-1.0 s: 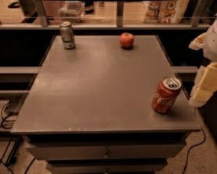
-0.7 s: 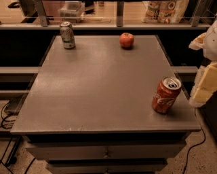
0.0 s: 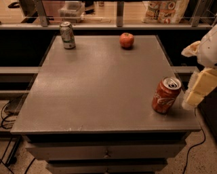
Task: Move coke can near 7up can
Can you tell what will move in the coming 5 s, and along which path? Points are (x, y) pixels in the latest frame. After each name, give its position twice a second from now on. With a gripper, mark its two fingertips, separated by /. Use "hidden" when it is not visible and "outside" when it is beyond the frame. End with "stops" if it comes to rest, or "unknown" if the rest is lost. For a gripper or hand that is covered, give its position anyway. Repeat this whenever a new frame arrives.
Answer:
red coke can: (166, 95) (166, 95) (166, 95) (163, 87) (159, 80) (153, 63) (146, 46) (140, 46) (130, 42) (116, 39) (113, 40)
robot gripper: (185, 106)/(182, 53) (177, 110)/(175, 60) (168, 112)/(168, 68) (162, 99)/(162, 67) (155, 86)/(155, 66) (150, 70)/(150, 48) (144, 53)/(145, 30) (136, 53)/(139, 31) (125, 49)/(129, 28) (111, 45)/(114, 27) (108, 46)/(113, 27)

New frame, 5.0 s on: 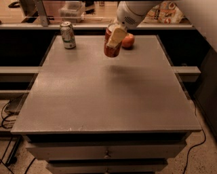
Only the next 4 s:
red coke can: (113, 40) (104, 39) (98, 38) (93, 37) (87, 37) (82, 39) (80, 39) stops
robot gripper: (108, 46)/(113, 27) (99, 44)/(103, 27) (93, 42)/(97, 26) (88, 41)/(93, 26) (82, 40)/(87, 27) (78, 42)/(82, 28) (76, 42)/(80, 29) (75, 43)/(80, 27) (75, 47)/(80, 23)

